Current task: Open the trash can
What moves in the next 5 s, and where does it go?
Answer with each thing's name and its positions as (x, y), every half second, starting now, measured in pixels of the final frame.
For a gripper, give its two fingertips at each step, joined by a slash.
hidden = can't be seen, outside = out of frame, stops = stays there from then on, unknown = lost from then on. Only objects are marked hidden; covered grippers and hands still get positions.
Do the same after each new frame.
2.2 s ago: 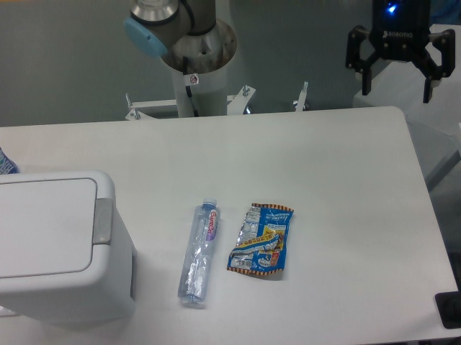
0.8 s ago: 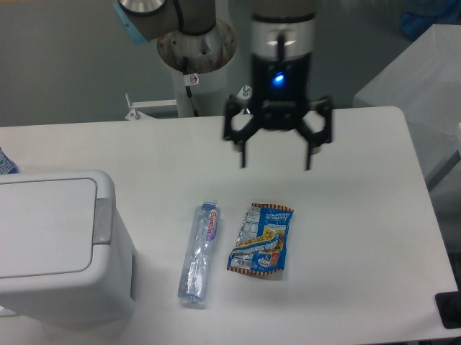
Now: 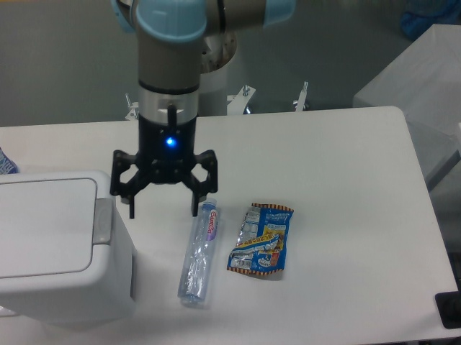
gripper: (186, 233)/(128, 235) (178, 237)/(120, 239) (179, 241)/(120, 244) (181, 246)/(122, 249) (185, 246)/(126, 249) stops

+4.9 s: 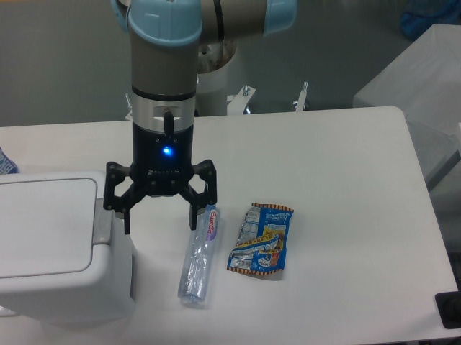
gripper: (186, 245)/(125, 249) (186, 246)/(125, 249) (186, 246)/(125, 250) (186, 246)/(125, 250) (196, 249)/(134, 254) (200, 254)/(140, 259) (195, 254)/(137, 259) (173, 246)/(115, 249) (160, 242)/(102, 245) stops

